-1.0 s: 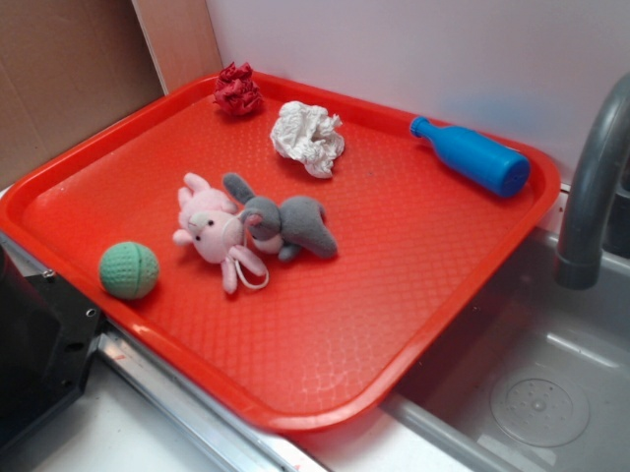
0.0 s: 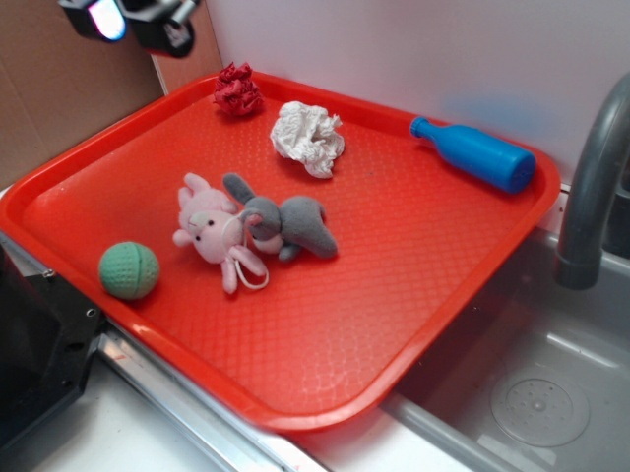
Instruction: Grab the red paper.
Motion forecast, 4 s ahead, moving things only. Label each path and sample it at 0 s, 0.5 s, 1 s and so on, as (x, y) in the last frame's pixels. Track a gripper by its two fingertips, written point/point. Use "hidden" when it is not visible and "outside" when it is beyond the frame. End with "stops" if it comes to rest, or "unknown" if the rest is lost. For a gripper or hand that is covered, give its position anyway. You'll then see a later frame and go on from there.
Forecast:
crumpled red paper: (237, 90) (237, 90) (237, 90) (237, 90) (237, 90) (237, 90) (232, 85) (219, 73) (207, 60)
black robot gripper: (105, 35)/(153, 47) (164, 59)/(213, 71) (194, 69)/(239, 81) (201, 80)/(245, 92) (204, 86)/(248, 99) (208, 88)/(251, 102) (208, 92)/(253, 105) (195, 76)/(239, 89) (181, 60)/(225, 73)

